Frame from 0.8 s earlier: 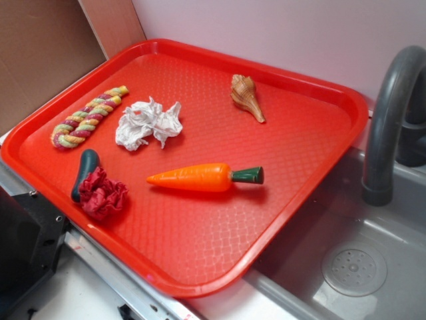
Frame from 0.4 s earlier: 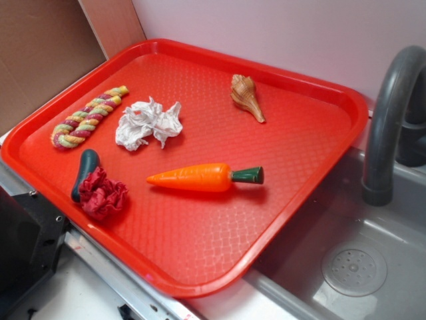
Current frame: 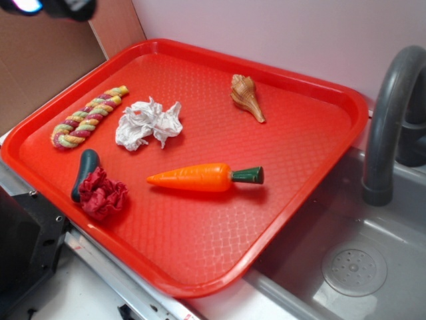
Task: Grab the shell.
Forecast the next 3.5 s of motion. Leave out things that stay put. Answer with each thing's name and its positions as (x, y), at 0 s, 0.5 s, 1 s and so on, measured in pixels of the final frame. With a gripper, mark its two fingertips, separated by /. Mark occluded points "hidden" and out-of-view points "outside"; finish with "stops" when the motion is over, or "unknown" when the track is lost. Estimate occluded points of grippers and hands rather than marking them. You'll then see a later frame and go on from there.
tan conch shell: (246, 97) (246, 97) (246, 97) (246, 97) (242, 97) (237, 89) (190, 60) (171, 41)
robot's right gripper: (50, 5)/(92, 7) (159, 19)/(217, 13) (210, 58)/(266, 53) (212, 78)/(261, 75) (224, 95)/(269, 93) (229, 97)/(262, 96) (184, 57)/(217, 66) (167, 28)/(194, 40)

